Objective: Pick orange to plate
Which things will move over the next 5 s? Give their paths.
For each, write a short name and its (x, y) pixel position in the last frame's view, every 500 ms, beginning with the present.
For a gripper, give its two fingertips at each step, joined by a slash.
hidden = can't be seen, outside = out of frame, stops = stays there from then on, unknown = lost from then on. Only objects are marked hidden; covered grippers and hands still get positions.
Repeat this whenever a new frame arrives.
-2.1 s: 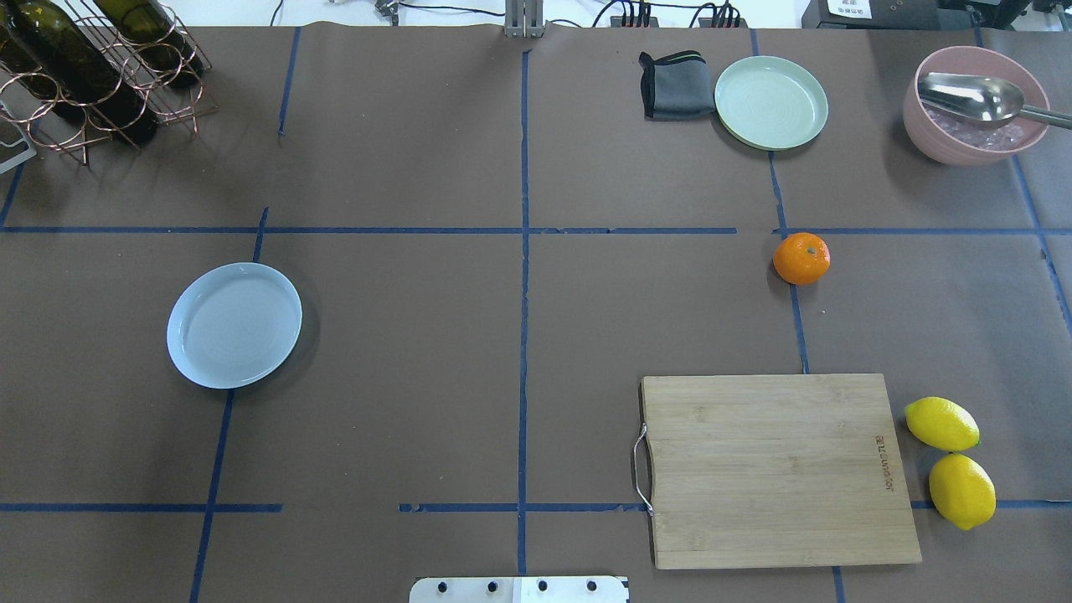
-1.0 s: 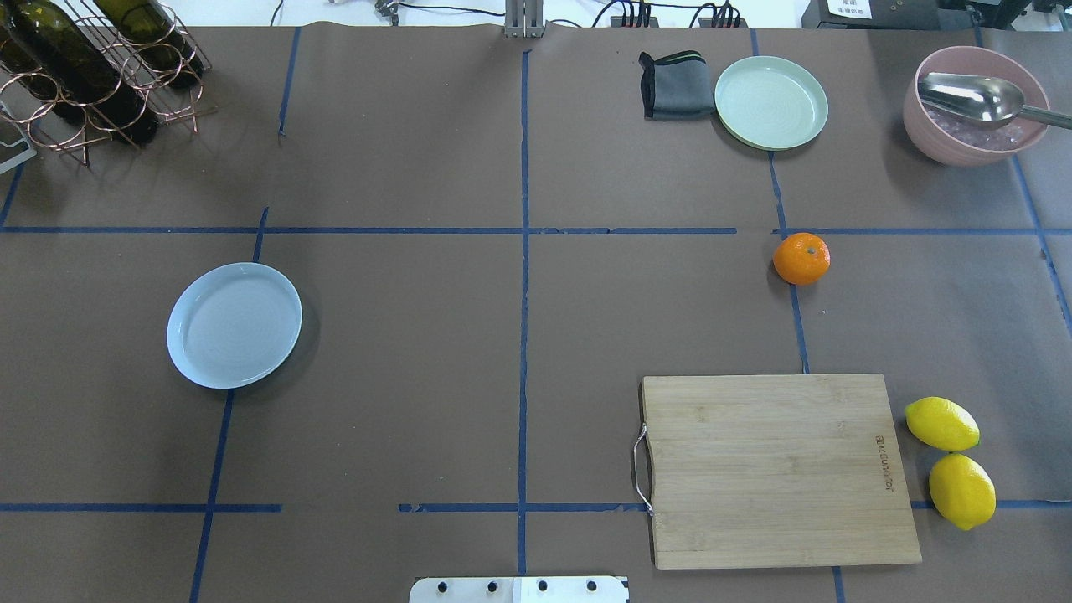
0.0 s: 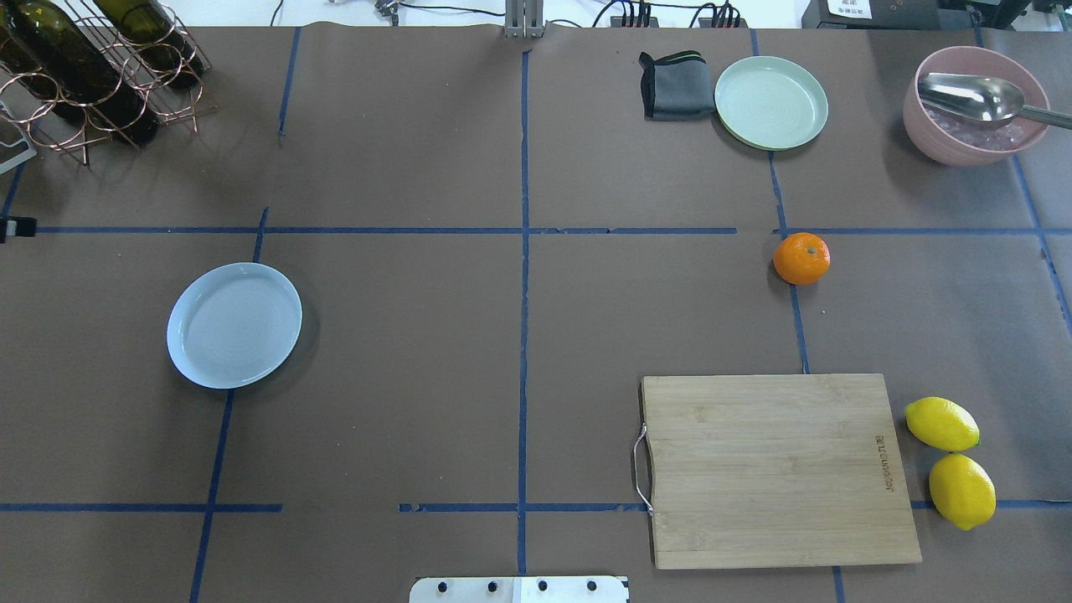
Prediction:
light blue plate: (235, 325) (235, 325) (235, 325) (244, 320) (265, 311) (352, 271) (442, 265) (519, 288) stops
robot's left gripper: outside/(33, 228) (90, 262)/(145, 269) (153, 292)/(202, 293) (185, 300)/(200, 301) (207, 301)/(208, 301) (288, 262)/(289, 262) (408, 245)/(409, 245) (460, 276)/(461, 276) (452, 277)/(473, 279) (362, 218)/(414, 234) (99, 87)/(157, 128)

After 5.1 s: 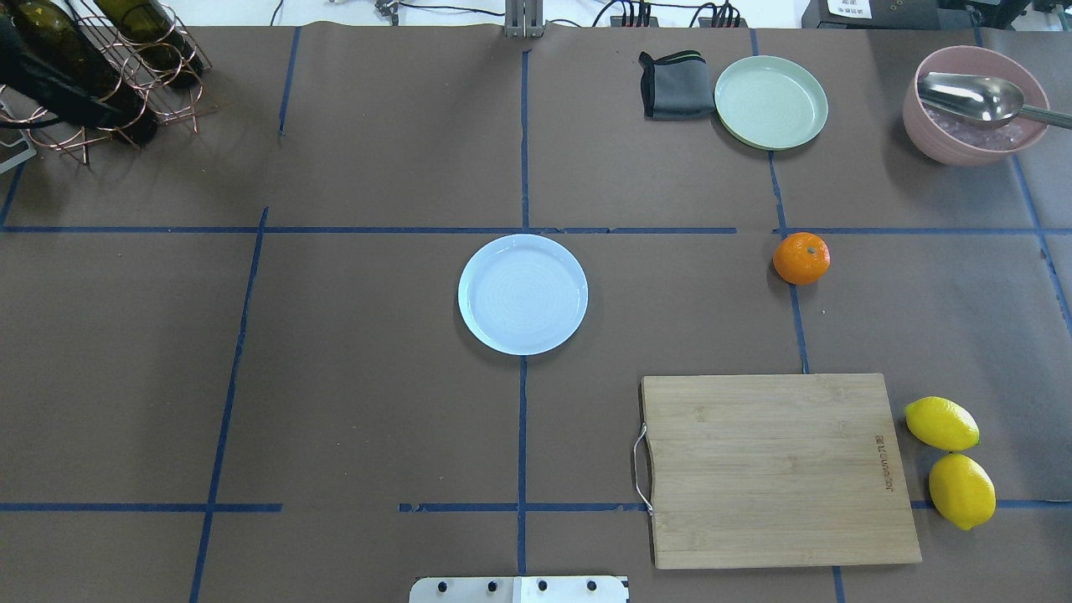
orange: (802, 258) (802, 258) (802, 258) (802, 258) (802, 258) (802, 258) (802, 258) (802, 258) (780, 253) (666, 230) (539, 237)
robot's left gripper: (63, 87)/(122, 127) outside outside outside stops
robot's right gripper: outside outside outside (987, 201)/(1049, 184) (848, 223)/(910, 212) (790, 240)/(848, 231) (778, 253)/(834, 242) (769, 263)/(826, 251) (760, 260)/(806, 251) (635, 222)/(686, 219) (504, 235)/(555, 240)

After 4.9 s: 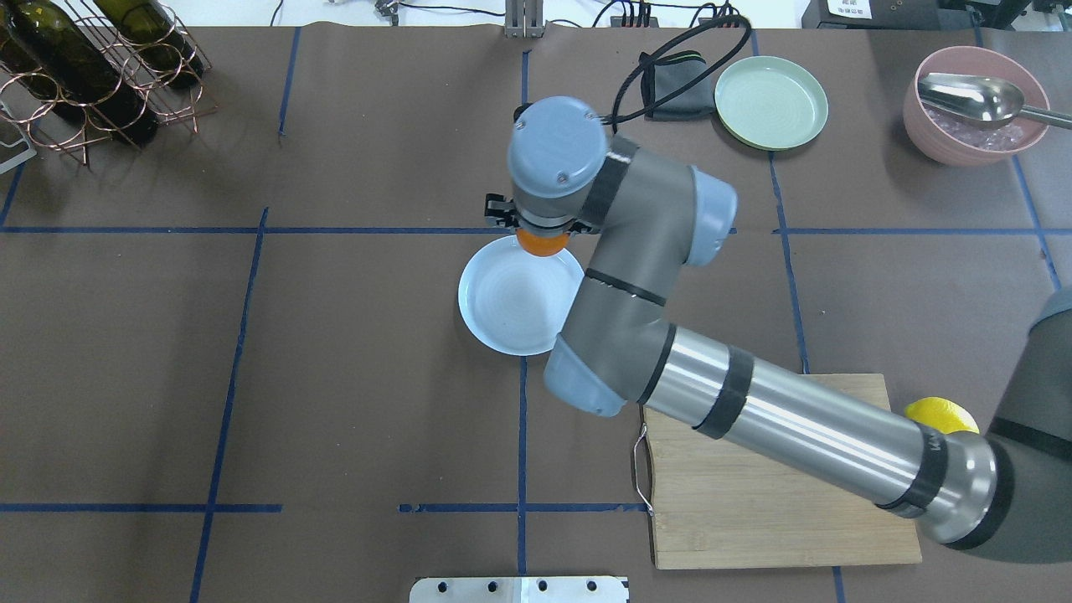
orange: (543, 230) (523, 273) (522, 287) stops
robot's right gripper: (518, 227)/(570, 231) (495, 267)/(544, 271) (502, 283)/(551, 286) (492, 286)/(549, 290) (499, 237)/(564, 239) (643, 132)/(712, 121) (916, 115)/(980, 89) outside outside stops

